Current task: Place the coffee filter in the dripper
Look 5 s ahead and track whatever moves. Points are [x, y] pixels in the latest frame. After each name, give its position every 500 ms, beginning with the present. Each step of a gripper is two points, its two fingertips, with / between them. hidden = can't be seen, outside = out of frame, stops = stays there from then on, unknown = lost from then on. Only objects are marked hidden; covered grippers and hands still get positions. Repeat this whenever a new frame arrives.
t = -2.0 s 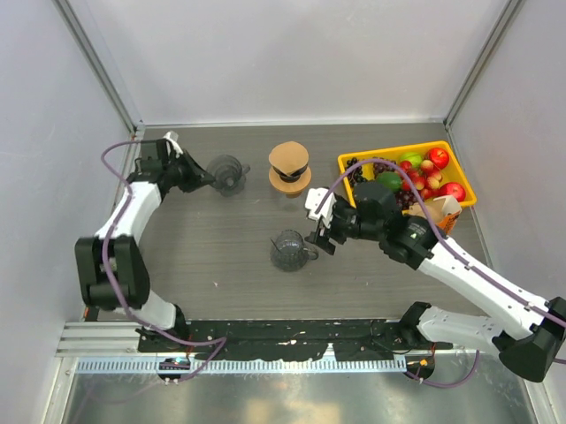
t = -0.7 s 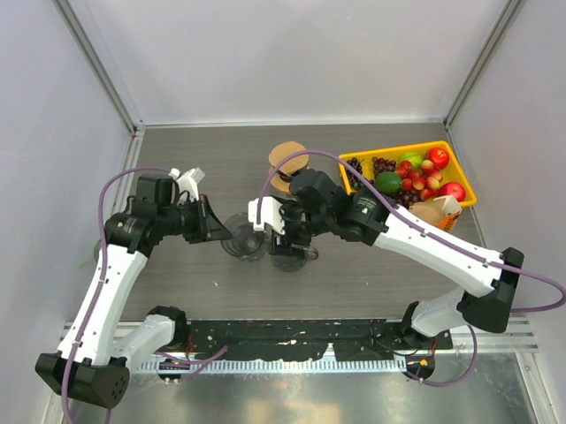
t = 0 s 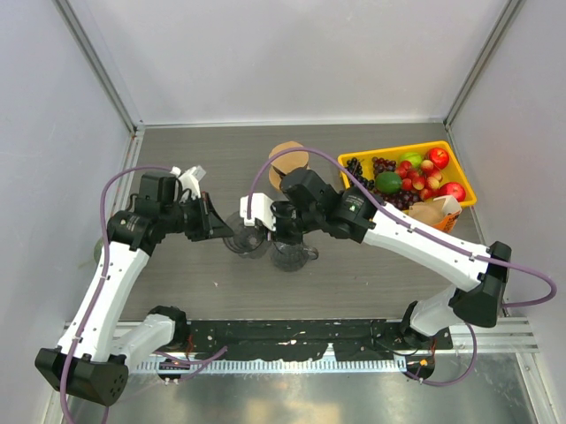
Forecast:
clear grey coffee dripper: [246, 235] [264, 235] [283, 235] [286, 233] stops
robot's left gripper: [232, 232]/[233, 232] [226, 234]/[245, 229] [216, 218]/[238, 216] [216, 216]/[238, 215] [216, 215]/[238, 214] [216, 214]/[238, 214] [216, 214]/[238, 214] [216, 213]/[238, 214] [220, 207]/[241, 214] [223, 206]/[242, 212] [218, 212]/[239, 217]
robot's right gripper: [268, 238]/[268, 232] [286, 239]/[286, 234] [307, 239]/[308, 234] [306, 242]/[307, 237] [307, 238]/[308, 233] [307, 240]/[308, 235] [306, 248]/[310, 228] [323, 238]/[329, 209] [393, 228]/[399, 205] [401, 239]/[393, 222] [398, 240]/[389, 226]

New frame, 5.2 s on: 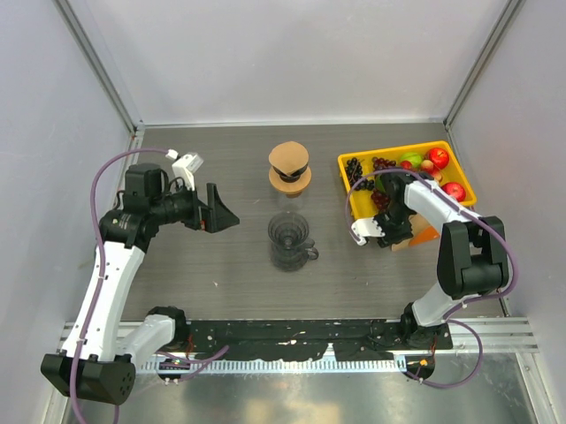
brown paper coffee filter: [422, 220] [418, 221] [408, 189] [371, 172] [339, 184] [327, 209] [304, 242] [278, 276] [283, 296] [284, 297] [276, 294]
robot's left gripper: [217, 213]/[239, 219] [217, 214]/[239, 219] [217, 210]/[239, 215] [230, 149]/[250, 165] [284, 169]/[289, 209] [302, 197]/[302, 217] [305, 217]/[305, 218] [265, 271]/[265, 271] [271, 295]/[271, 295] stops
robot's right gripper: [397, 243]/[390, 233] [394, 241]/[394, 240] [386, 200]/[386, 199] [369, 133]/[370, 132] [321, 183]/[321, 182] [313, 203]/[313, 202] [308, 208]/[308, 207] [324, 253]/[315, 209] [290, 272]/[270, 237] [289, 288]/[267, 260] [280, 285]/[277, 282]

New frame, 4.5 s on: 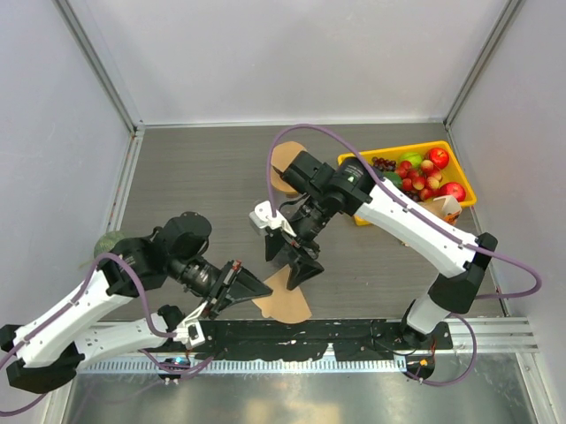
brown paper coffee filter: [284, 297] [276, 294] [289, 248] [289, 216] [280, 218] [280, 228] [284, 235] [285, 244] [285, 251] stops
robot's left gripper: [270, 295]/[270, 295] [268, 295]/[266, 295] [255, 239]/[244, 268] [260, 202]/[269, 247] [284, 218]/[284, 218] [285, 235]/[285, 235] [279, 233]/[280, 251] [255, 233]/[255, 248] [264, 237]/[264, 246] [266, 243]/[266, 244] [267, 243]/[267, 243]
robot's right gripper: [288, 288]/[267, 262] [280, 284]/[278, 283] [302, 223]/[301, 222] [312, 208]/[312, 208] [296, 213]/[295, 208] [286, 236]/[280, 213] [285, 231]/[285, 231] [292, 242]/[292, 242] [291, 248]/[291, 247] stops

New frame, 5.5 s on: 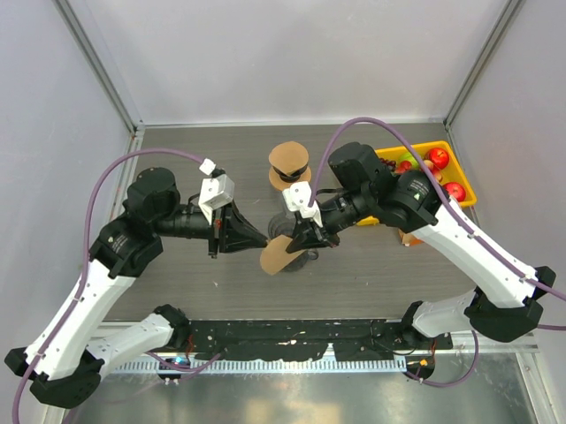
robot's left gripper: [268, 241]/[268, 243] [266, 238]/[266, 247] [264, 233]/[266, 248] [266, 236]/[267, 249] [267, 242]/[267, 249] [269, 240]/[269, 245] [270, 241]/[270, 246] [270, 240]/[270, 246] [270, 242]/[270, 246] [271, 252]/[271, 253] [270, 254]/[269, 255]

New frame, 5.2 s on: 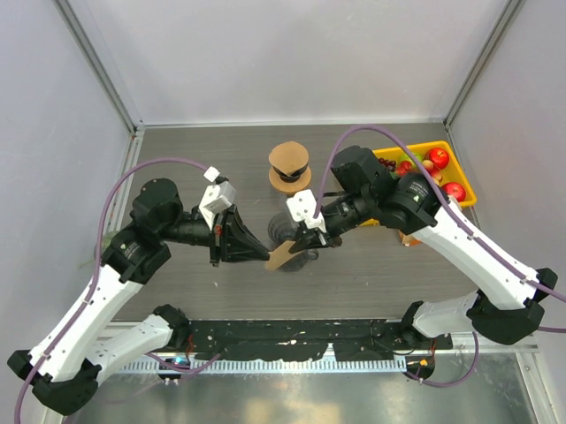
robot's left gripper: [270, 255]/[270, 255] [272, 254]/[272, 255] [272, 254]/[272, 256] [273, 255]/[273, 255] [274, 251]/[274, 252] [277, 247]/[277, 247] [271, 241]/[271, 251] [263, 240]/[263, 255] [268, 237]/[269, 248] stops

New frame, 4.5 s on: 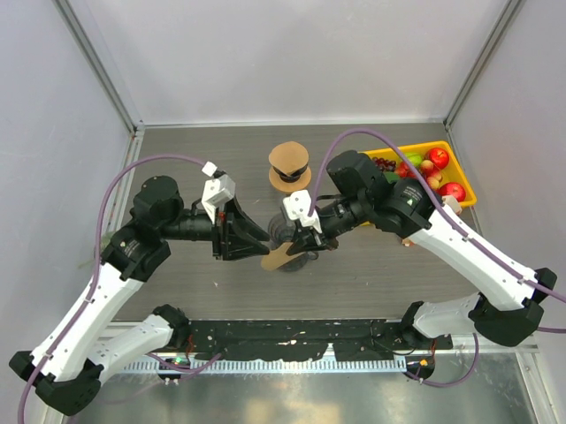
brown paper coffee filter: [280, 256] [280, 252] [280, 251] [279, 249] [279, 247] [280, 244] [280, 242] [279, 244] [277, 245] [274, 238] [275, 239]
robot's left gripper: [270, 238]/[270, 250] [269, 235]/[269, 246] [269, 235]/[271, 249] [270, 235]/[272, 245] [271, 240]/[272, 246] [271, 241]/[271, 241] [270, 230]/[270, 230] [268, 235]/[269, 238] [273, 235]/[274, 243] [272, 231]/[272, 231] [274, 230]/[275, 235]
robot's right gripper: [288, 251]/[287, 251] [286, 247]/[286, 247] [283, 245]/[283, 245] [283, 245]/[283, 244] [284, 243]/[283, 242] [284, 244]/[284, 243] [283, 244]/[283, 243] [284, 242]/[284, 242] [283, 243]/[283, 243] [291, 244]/[289, 232] [292, 241]/[292, 241]

